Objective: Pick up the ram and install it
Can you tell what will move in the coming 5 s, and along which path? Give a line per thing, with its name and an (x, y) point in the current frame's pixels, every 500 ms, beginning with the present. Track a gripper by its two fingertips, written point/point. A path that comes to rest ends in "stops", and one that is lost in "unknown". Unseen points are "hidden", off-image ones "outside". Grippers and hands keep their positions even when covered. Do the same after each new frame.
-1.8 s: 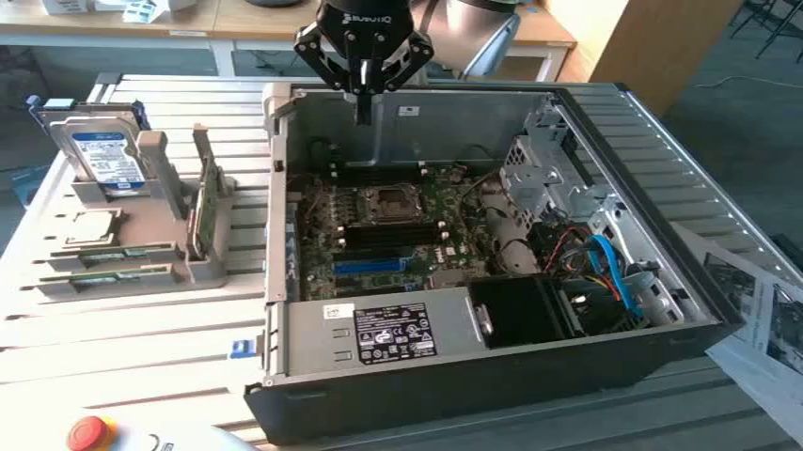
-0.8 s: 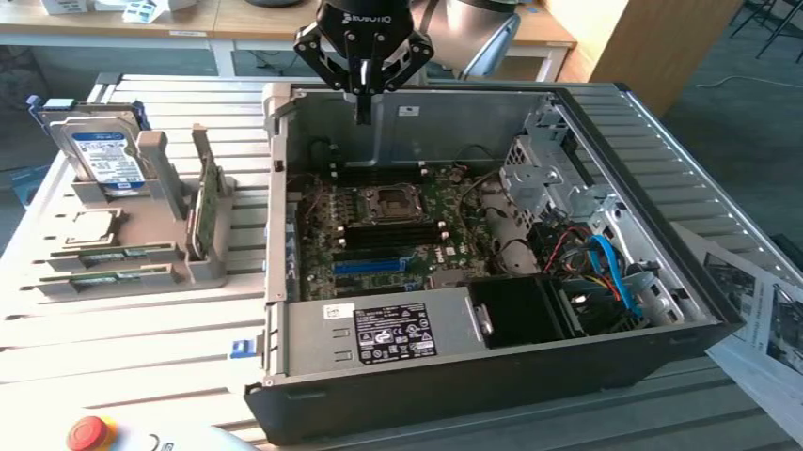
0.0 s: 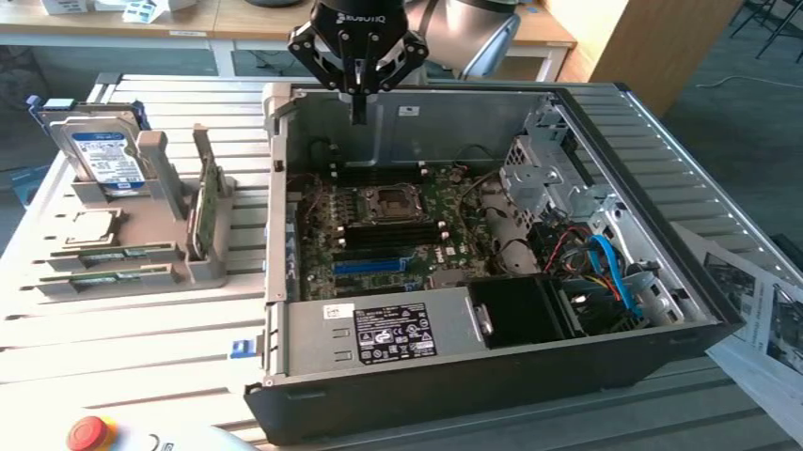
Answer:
gripper: (355, 120)/(355, 120) (349, 120)/(348, 120) (343, 120)/(342, 120) (338, 120)/(337, 120) (333, 120)/(332, 120) (328, 120)/(327, 120) (322, 120)/(321, 120) (316, 119)/(315, 119) (310, 119)/(309, 119) (303, 119)/(303, 119) (296, 119)/(296, 119)

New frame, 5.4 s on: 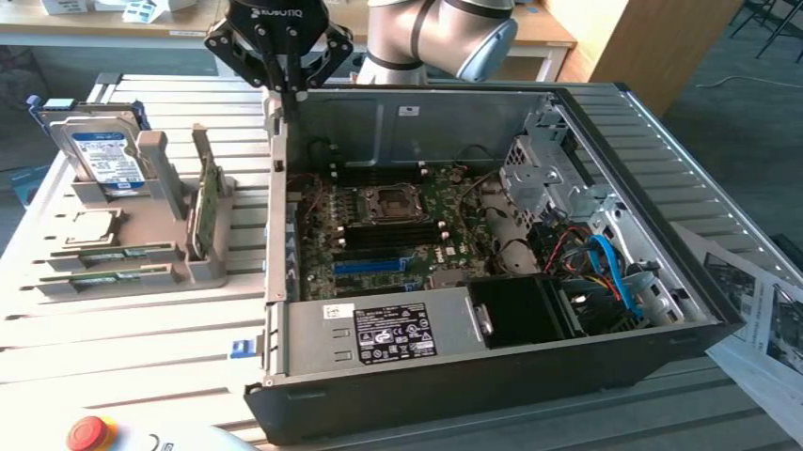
gripper: (290, 119)/(290, 119) (283, 118)/(282, 118) (274, 118)/(274, 118) (263, 117)/(263, 117) (254, 116)/(254, 116) (246, 116)/(245, 116) (237, 115)/(237, 115) (229, 115)/(228, 115) (220, 114)/(220, 114) (211, 113)/(211, 113) (201, 113)/(200, 113)

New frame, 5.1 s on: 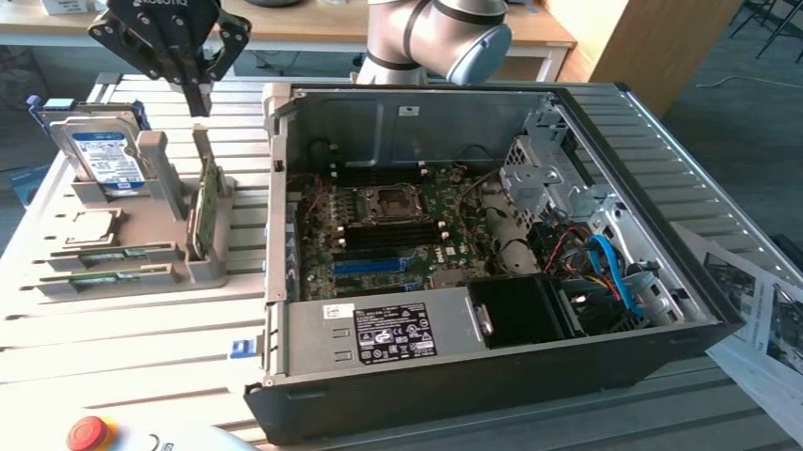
gripper: (199, 113)/(198, 113) (189, 112)/(188, 112) (178, 112)/(178, 112) (168, 111)/(168, 111) (158, 110)/(158, 110) (149, 110)/(148, 110) (139, 109)/(139, 109) (130, 109)/(130, 109) (121, 108)/(120, 108) (111, 108)/(110, 108) (101, 107)/(100, 107)

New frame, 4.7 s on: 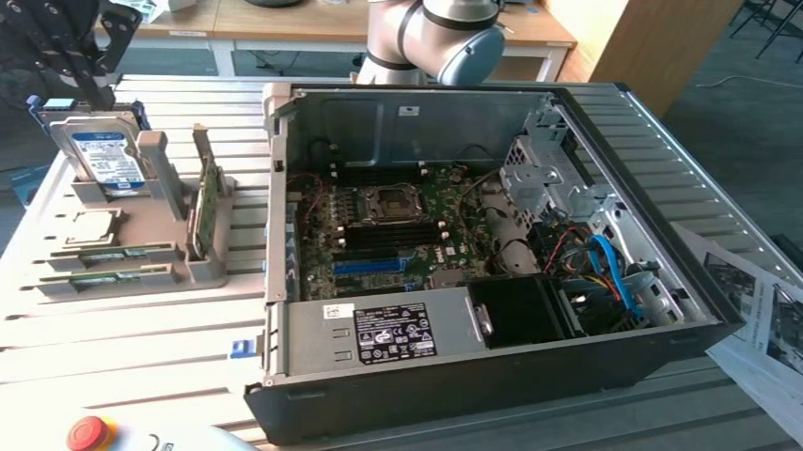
gripper: (107, 108)/(106, 108) (97, 107)/(96, 107) (87, 107)/(87, 107) (81, 107)/(81, 107) stops

